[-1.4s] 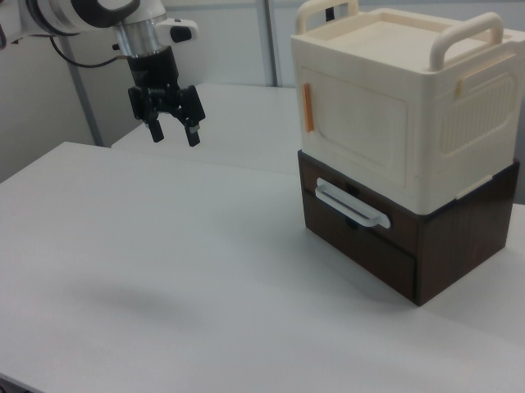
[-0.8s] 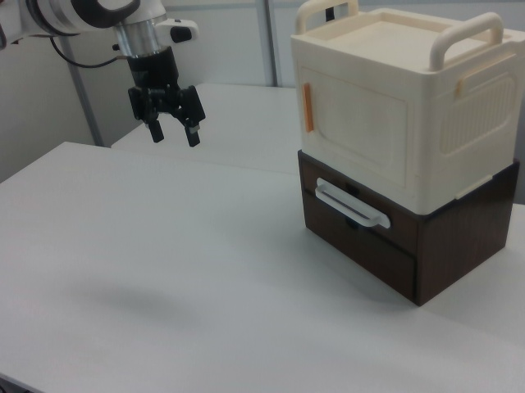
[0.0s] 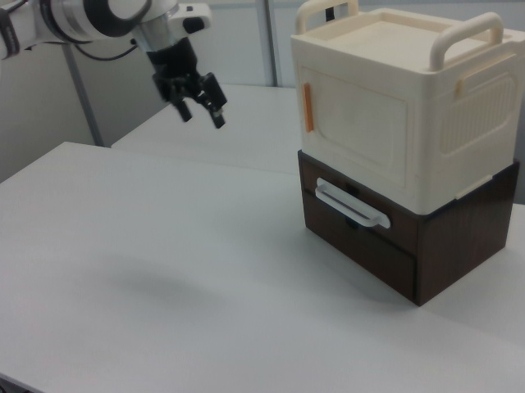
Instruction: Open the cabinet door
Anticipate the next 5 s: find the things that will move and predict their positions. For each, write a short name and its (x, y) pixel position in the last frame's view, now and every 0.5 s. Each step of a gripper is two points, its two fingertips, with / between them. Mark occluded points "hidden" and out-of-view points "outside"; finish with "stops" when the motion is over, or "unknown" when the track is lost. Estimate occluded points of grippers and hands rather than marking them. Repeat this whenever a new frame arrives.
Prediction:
cream cabinet door with orange handle: (354, 124) (354, 124) (354, 124) (354, 124) (354, 124) (352, 125) (343, 131) (338, 134) (337, 134) (337, 134) (335, 142)
gripper: (219, 126)/(189, 121) (277, 110)/(250, 101) (308, 108)/(283, 96) (315, 107)/(294, 95) (310, 104)/(302, 99) (310, 104)/(305, 101) (288, 117)/(283, 115) (250, 128)/(228, 121) (225, 74)/(198, 66) (268, 58)/(239, 50) (301, 80)/(272, 71)

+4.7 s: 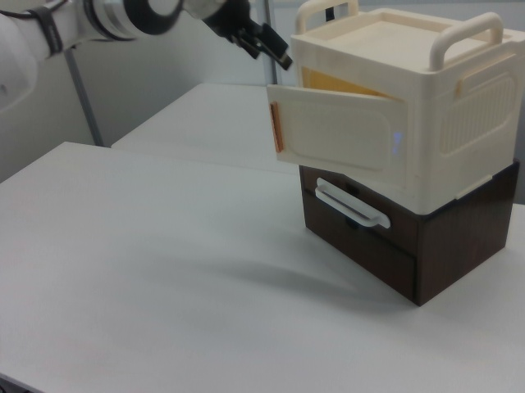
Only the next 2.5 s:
cream cabinet door with orange handle: (336, 134) (335, 148) (333, 162) (339, 172) (352, 179) (365, 187)
gripper: (291, 67)/(262, 57) (303, 91)/(272, 85) (300, 123)/(261, 122) (270, 130)/(233, 127) (214, 142)/(180, 137) (193, 154)/(158, 150)

